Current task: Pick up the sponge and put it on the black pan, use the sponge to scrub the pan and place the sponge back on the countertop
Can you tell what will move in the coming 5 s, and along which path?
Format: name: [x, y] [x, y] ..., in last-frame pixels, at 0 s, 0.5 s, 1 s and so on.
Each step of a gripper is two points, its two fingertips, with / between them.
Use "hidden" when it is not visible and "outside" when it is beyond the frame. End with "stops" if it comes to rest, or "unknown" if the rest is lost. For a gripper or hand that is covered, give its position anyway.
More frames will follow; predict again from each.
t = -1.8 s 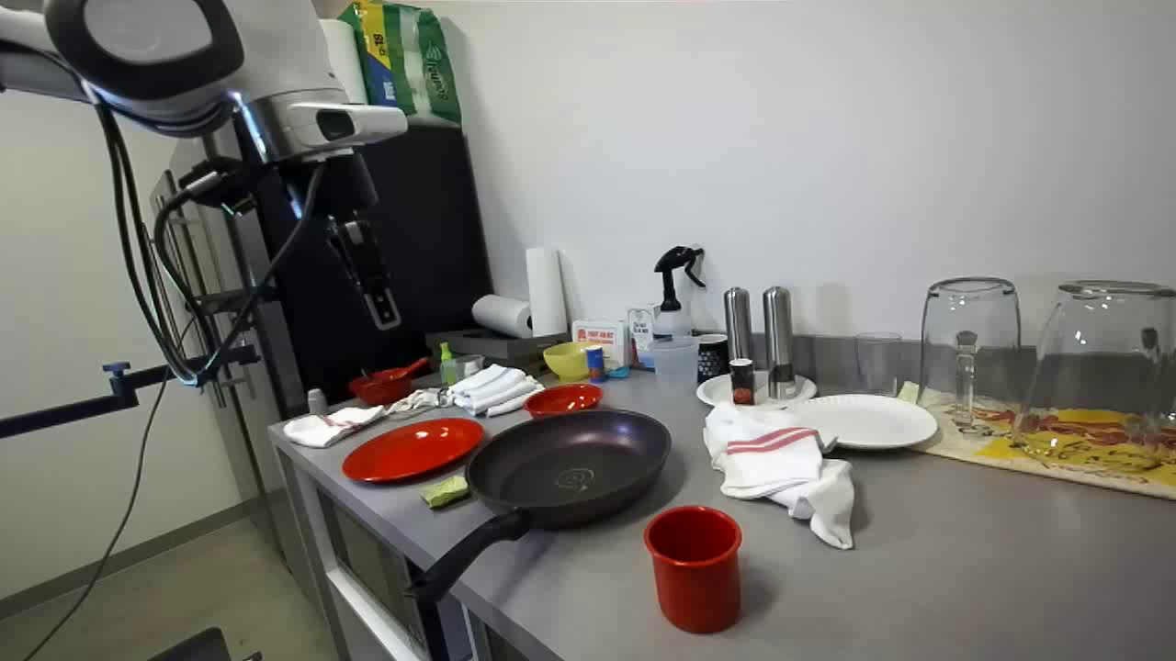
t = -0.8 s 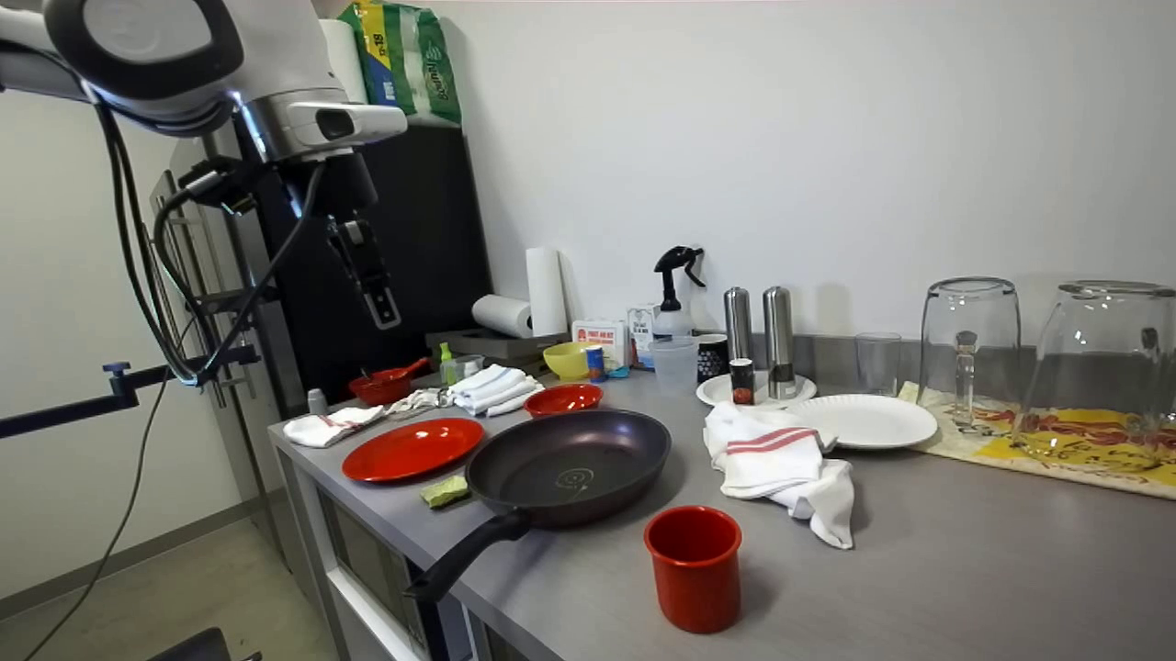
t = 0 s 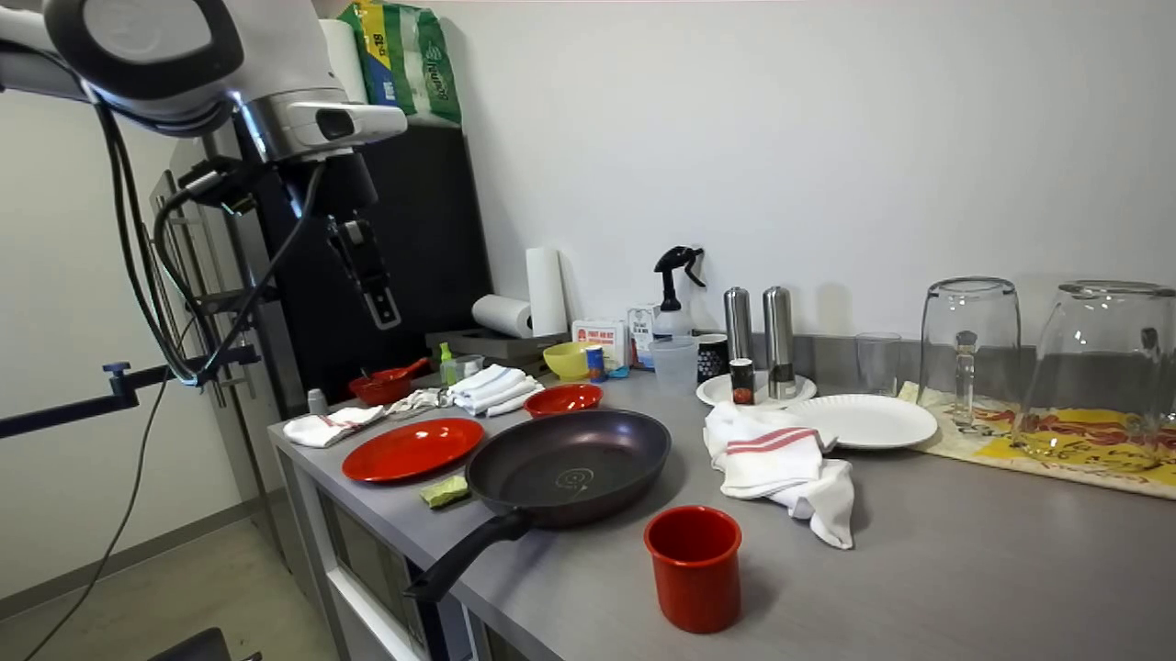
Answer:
gripper: [393, 325]/[382, 313] [393, 325]/[382, 313] [394, 325]/[383, 313] [397, 324]/[383, 315] [385, 326]/[371, 319] [391, 369]/[385, 355] [391, 390]/[392, 373] [383, 396]/[384, 379] [373, 419]/[375, 401] [365, 438]/[365, 419] [383, 444]/[379, 426]

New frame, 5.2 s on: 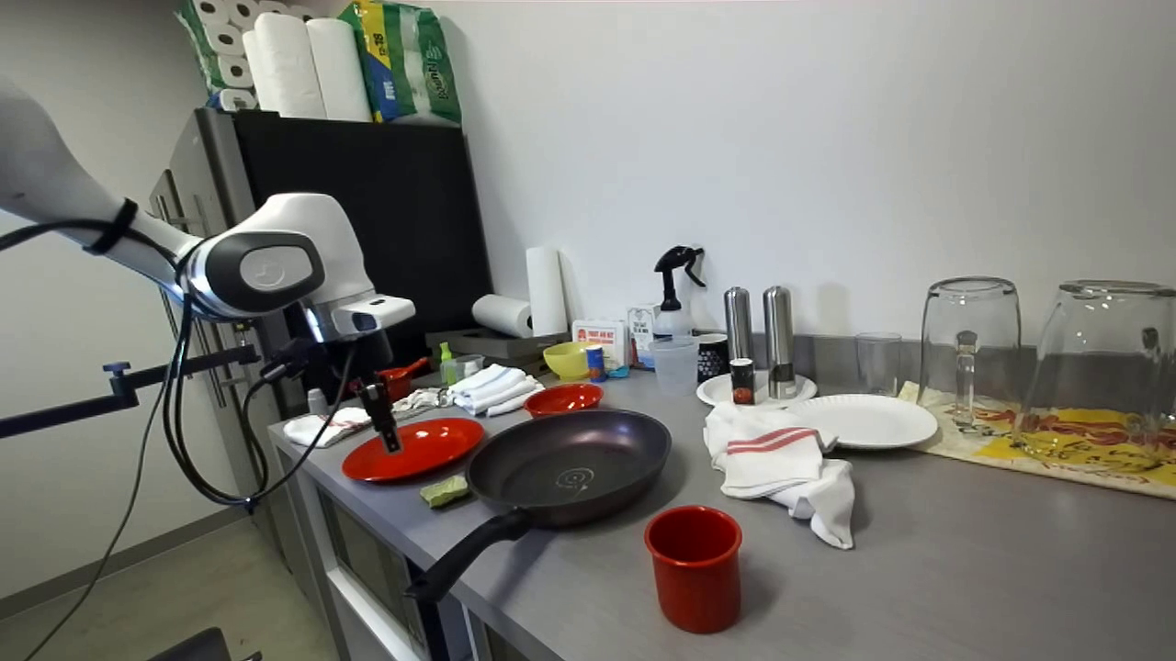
yellow-green sponge: [445, 490] [445, 490] [445, 490] [445, 490] [445, 490] [445, 490] [445, 490] [446, 490] [447, 489] [449, 462] [455, 404]
gripper: [398, 451]/[393, 431] [415, 466]/[411, 446] [422, 474]/[421, 452] [438, 487]/[439, 464] [443, 496]/[443, 472] [443, 509]/[439, 485] [455, 506]/[443, 485] [462, 503]/[451, 489] [462, 501]/[453, 490] [461, 477]/[453, 466] [457, 394]/[448, 386]

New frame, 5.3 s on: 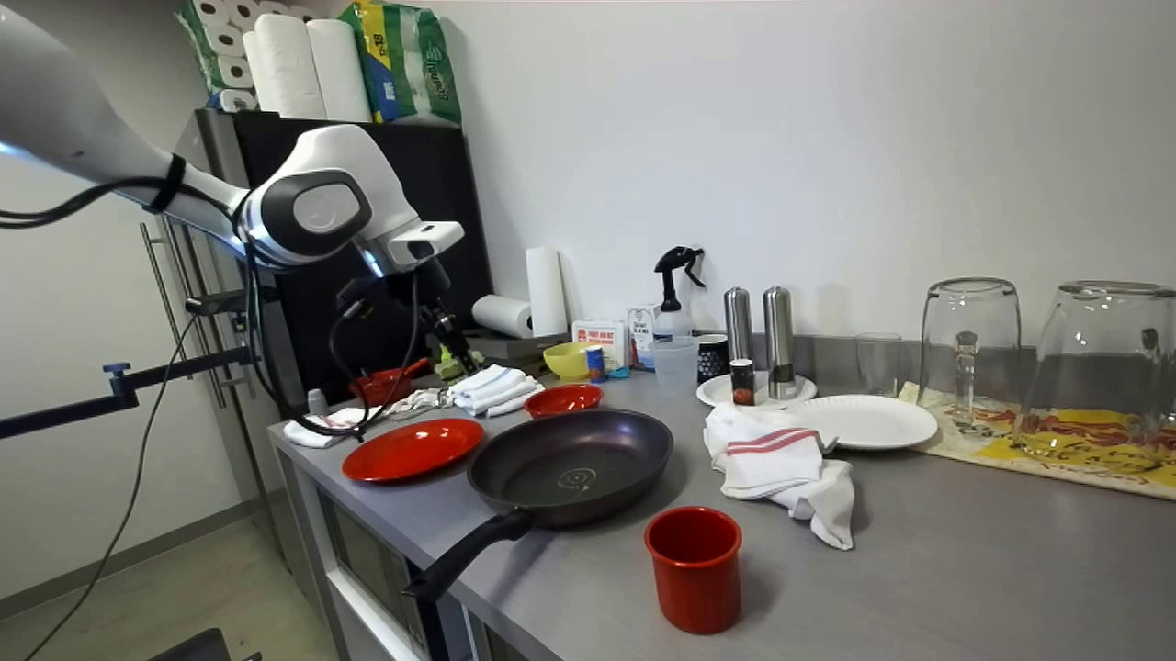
yellow-green sponge: [459, 365] [515, 359] [548, 356] [577, 353] [582, 365] [576, 384] [576, 404] [578, 422] [576, 437] [574, 452] [573, 461]
gripper: [475, 372]/[468, 364] [527, 369]/[520, 359] [572, 357]/[566, 347] [591, 356]/[586, 346] [603, 374]/[598, 364] [592, 393]/[588, 382] [585, 417]/[583, 405] [589, 439]/[587, 424] [582, 468]/[582, 452] stops

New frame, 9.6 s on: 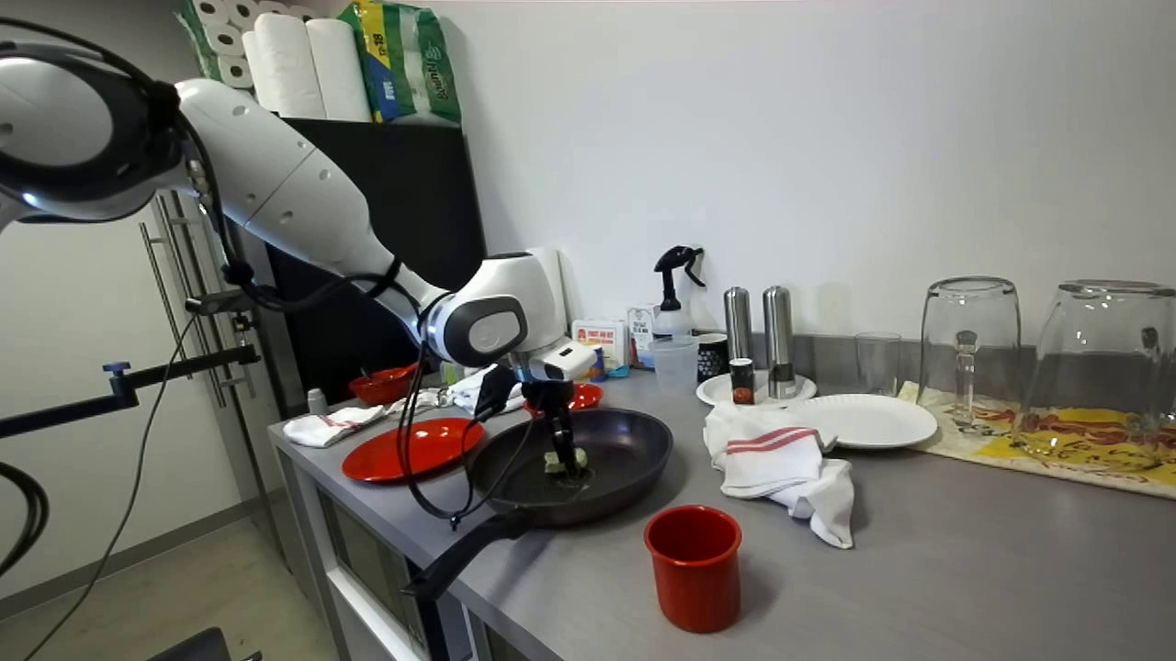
yellow-green sponge: [566, 461] [561, 461] [583, 473] [604, 483] [599, 485] [584, 491] [575, 494] [558, 477] [550, 468] stops
gripper: [574, 476]/[572, 459] [571, 474]/[565, 459] [596, 488]/[590, 472] [616, 502]/[611, 485] [613, 503]/[609, 485] [590, 515]/[591, 495] [581, 518]/[584, 497] [567, 495]/[568, 477] [559, 481]/[557, 464] [558, 481]/[552, 465] [556, 481]/[547, 467]

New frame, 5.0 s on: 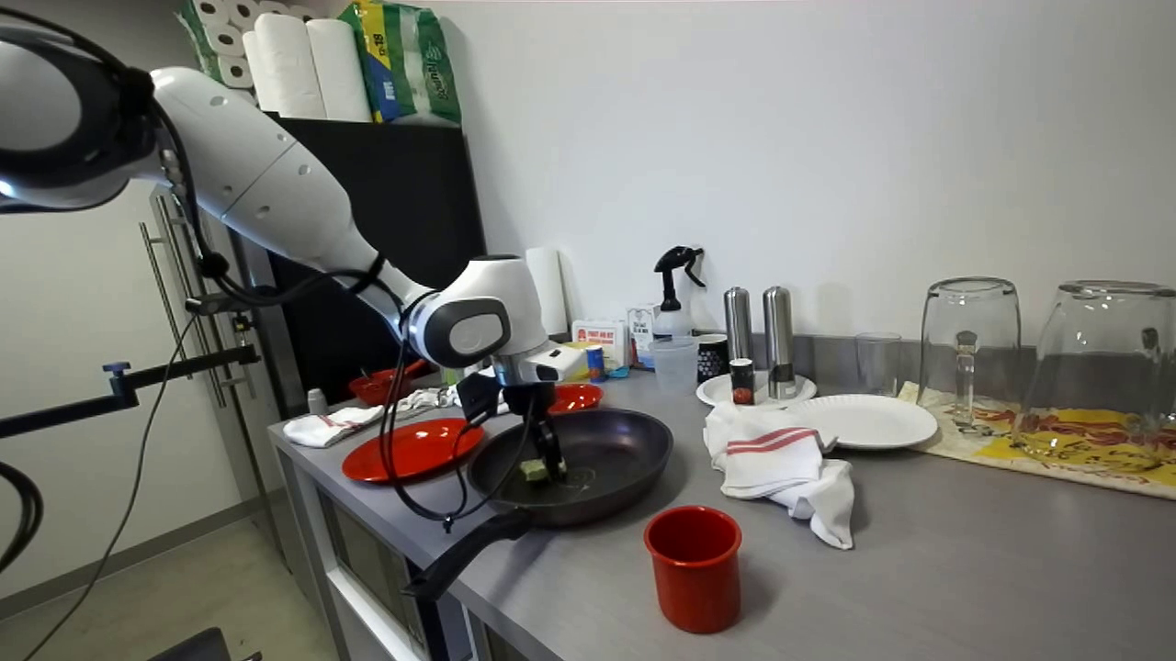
yellow-green sponge: [542, 468] [535, 477] [532, 485] [551, 496] [564, 497] [550, 494] [527, 474] [539, 467] [557, 452] [573, 443] [596, 440]
black frying pan: [559, 476] [559, 476] [559, 476] [559, 476] [559, 476] [559, 476] [559, 476] [559, 476] [561, 474] [572, 469] [590, 464]
gripper: [556, 481]/[547, 467] [547, 490]/[540, 475] [543, 500]/[536, 483] [567, 513]/[559, 498] [584, 517]/[574, 505] [567, 512]/[560, 497] [537, 491]/[533, 473] [551, 481]/[544, 465] [569, 463]/[558, 452] [593, 452]/[581, 444] [620, 448]/[607, 440]

